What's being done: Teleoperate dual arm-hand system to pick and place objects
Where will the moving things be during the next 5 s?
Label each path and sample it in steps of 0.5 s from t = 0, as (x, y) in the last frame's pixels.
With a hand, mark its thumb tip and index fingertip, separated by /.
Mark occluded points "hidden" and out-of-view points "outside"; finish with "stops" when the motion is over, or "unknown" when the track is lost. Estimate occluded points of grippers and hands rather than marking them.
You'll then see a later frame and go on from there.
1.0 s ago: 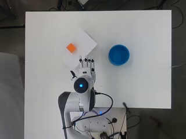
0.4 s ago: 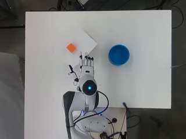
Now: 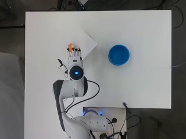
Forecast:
orange cube: (71, 48) (71, 48) (71, 48) (69, 49) (70, 48) (85, 44) (109, 47) (118, 51) (117, 54) (116, 57) hidden
five-fingered robot hand: (58, 59)/(67, 46) (58, 47)/(70, 35) (59, 47)/(69, 34) (62, 53)/(69, 42) (67, 52)/(71, 43) (82, 48)/(88, 40) (105, 50)/(112, 44) (112, 51)/(123, 45) (109, 51)/(124, 44) (105, 51)/(122, 42) (88, 53)/(103, 41)

